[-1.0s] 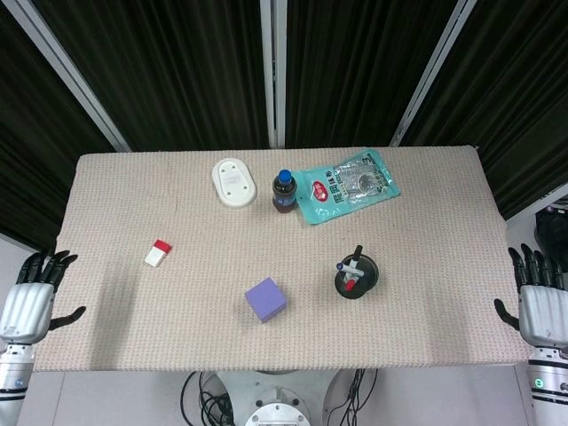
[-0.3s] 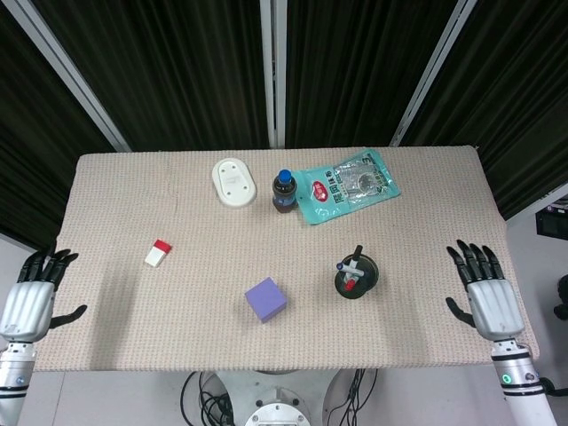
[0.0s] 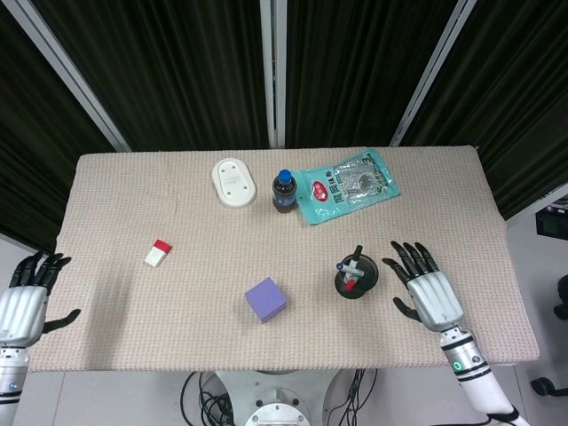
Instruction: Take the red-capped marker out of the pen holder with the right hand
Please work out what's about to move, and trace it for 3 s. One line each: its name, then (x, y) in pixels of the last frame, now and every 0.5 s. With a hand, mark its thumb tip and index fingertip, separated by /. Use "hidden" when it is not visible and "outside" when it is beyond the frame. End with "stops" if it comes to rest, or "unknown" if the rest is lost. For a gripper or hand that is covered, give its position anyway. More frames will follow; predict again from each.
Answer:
red-capped marker: (353, 280) (353, 280) (353, 280) (353, 280) (352, 280) (377, 272) (426, 253)
right robot hand: (395, 299)/(382, 259) (370, 298)/(361, 271) (350, 293)/(351, 274) (351, 290)/(347, 278) (351, 292)/(349, 279) (384, 285)/(383, 273) (430, 265)/(431, 254)

